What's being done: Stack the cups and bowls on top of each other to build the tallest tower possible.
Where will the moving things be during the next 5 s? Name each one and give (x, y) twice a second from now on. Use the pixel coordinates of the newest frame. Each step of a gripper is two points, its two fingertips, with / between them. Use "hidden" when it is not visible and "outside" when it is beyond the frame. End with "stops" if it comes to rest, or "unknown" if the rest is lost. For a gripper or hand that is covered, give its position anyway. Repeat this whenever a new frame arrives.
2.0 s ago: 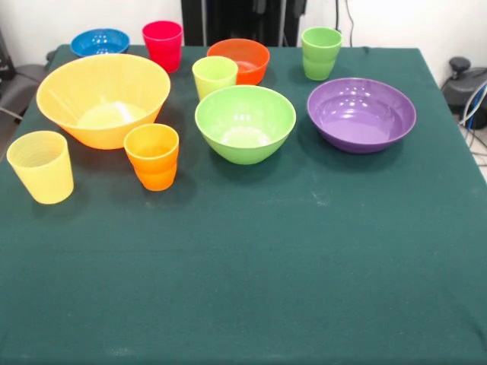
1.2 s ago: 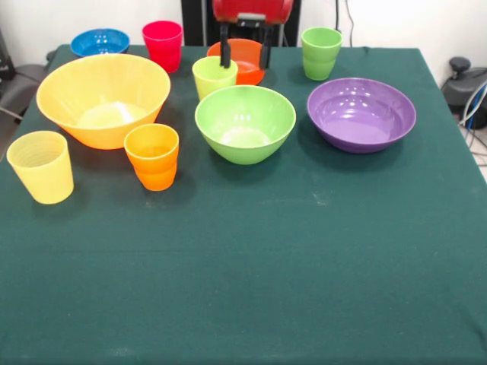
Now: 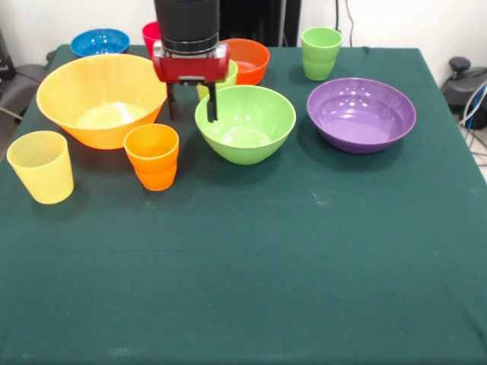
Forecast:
gripper: (211, 121)/(184, 121) (199, 108)/(172, 107) (198, 99)/(169, 98) (160, 96)/(132, 94) (123, 90)/(97, 87) (131, 95)/(105, 93) (140, 97)/(114, 96) (152, 96)/(126, 95) (169, 94)/(144, 94) (175, 95)/(150, 96) (176, 96)/(151, 96)

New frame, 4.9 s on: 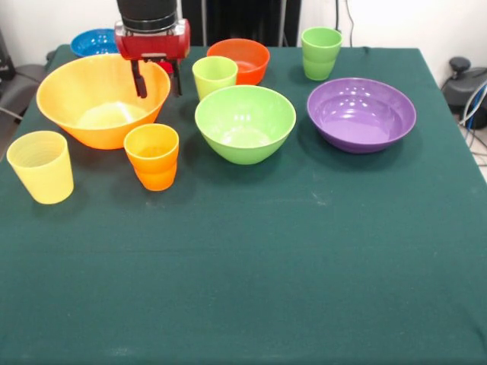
gripper: (176, 96)/(150, 96) (180, 101)/(156, 102) (183, 106)/(159, 106) (183, 105)/(159, 105) (170, 103)/(164, 103) (166, 100)/(162, 100) (166, 99)/(162, 99) (176, 99)/(151, 99) (176, 99)/(151, 99) (175, 98)/(150, 98) (168, 95)/(143, 95)

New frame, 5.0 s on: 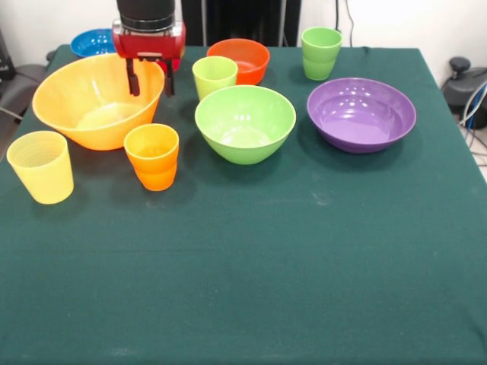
gripper: (168, 95)/(143, 95) (165, 94)/(139, 93) (170, 93)/(144, 92) (174, 88)/(149, 87) (159, 86)/(159, 86) (165, 87)/(163, 87) (177, 87)/(151, 86) (179, 88)/(153, 87) (186, 91)/(161, 91) (179, 92)/(172, 92) (174, 91)/(174, 91)

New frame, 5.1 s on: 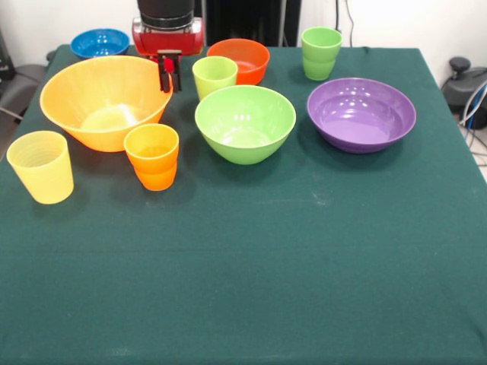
large yellow bowl: (107, 103) (105, 102) (103, 98) (104, 93) (108, 87) (104, 76) (108, 64) (129, 43) (171, 29) (242, 39) (354, 59)
gripper: (174, 91)/(174, 91) (174, 91)/(174, 91) (167, 78)/(167, 78) (157, 64)/(157, 64) (151, 53)/(151, 53) (145, 36)/(145, 36) (146, 19)/(146, 19) outside outside outside outside

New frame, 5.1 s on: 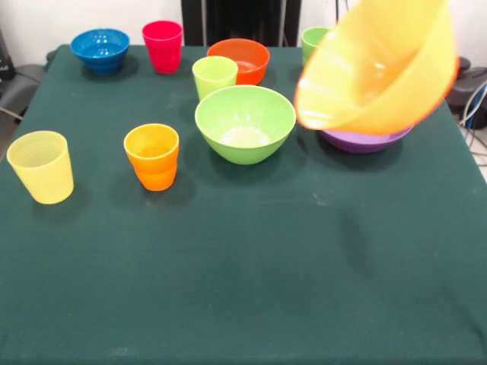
large yellow bowl: (377, 64) (440, 97) (438, 161) (436, 199) (451, 213) (464, 213) (462, 227) (454, 242) (447, 233) (428, 224) (407, 210)
gripper: outside outside outside (480, 171)/(480, 171) outside outside outside outside (485, 194)/(485, 194) (457, 172)/(457, 172) (435, 158)/(435, 158)

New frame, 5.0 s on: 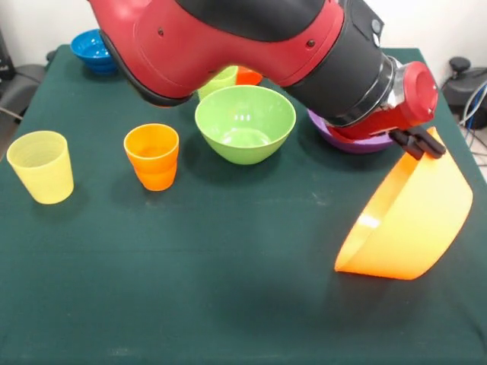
large yellow bowl: (407, 210) (422, 196) (460, 184) (485, 189) (485, 213) (485, 236) (485, 253) (485, 268) (484, 262) (475, 248) (472, 241)
gripper: (435, 158)/(435, 158) (456, 139)/(456, 139) outside outside outside outside outside outside outside outside outside

